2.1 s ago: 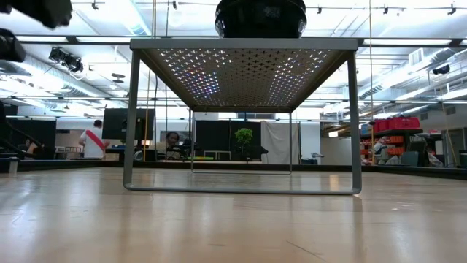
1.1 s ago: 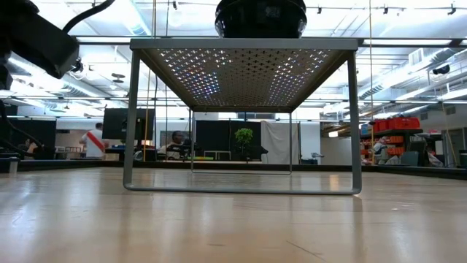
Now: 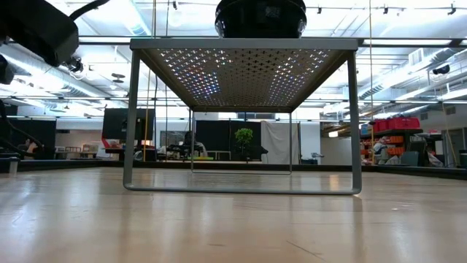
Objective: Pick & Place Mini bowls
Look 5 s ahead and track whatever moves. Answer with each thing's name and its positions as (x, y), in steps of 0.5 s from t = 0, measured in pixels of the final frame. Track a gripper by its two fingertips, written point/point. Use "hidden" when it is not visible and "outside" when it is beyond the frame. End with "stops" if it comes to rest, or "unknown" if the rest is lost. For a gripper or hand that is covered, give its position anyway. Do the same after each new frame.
robot's left gripper: outside outside outside outside outside outside outside outside outside (234, 15)/(234, 14) (230, 29)/(230, 28)

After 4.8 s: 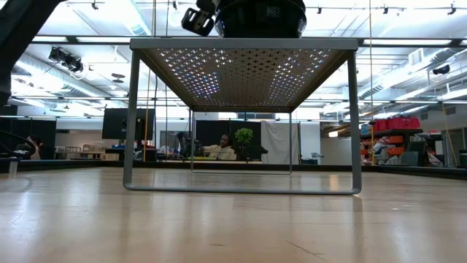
robot's left gripper: (228, 25)/(229, 24) (230, 32)/(231, 30) (229, 34)/(233, 28) (227, 38)/(236, 26) (227, 40)/(237, 26) (224, 40)/(238, 17) (215, 34)/(226, 11) (242, 11)/(242, 6) outside outside outside

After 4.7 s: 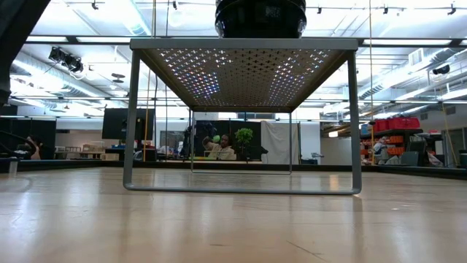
robot's left gripper: outside outside outside (241, 4)/(241, 4) (240, 3)/(240, 3) outside (233, 5)/(233, 5) (231, 17)/(231, 17) (231, 11)/(231, 11) outside (206, 12)/(206, 12)

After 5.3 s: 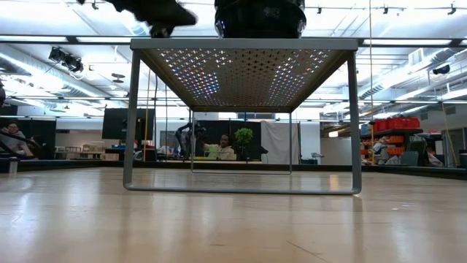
robot's left gripper: (195, 21)/(195, 21) (172, 29)/(172, 29) (138, 31)/(138, 31) (117, 30)/(117, 30) (111, 30)/(111, 30) (105, 34)/(105, 34) (103, 52)/(103, 52) (105, 53)/(102, 52) (106, 48)/(103, 47) stops

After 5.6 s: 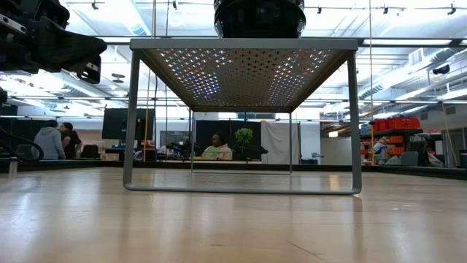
robot's right gripper: outside outside outside outside outside outside outside (376, 13)/(376, 13) (369, 46)/(369, 46) (369, 64)/(369, 64) (369, 63)/(369, 63)

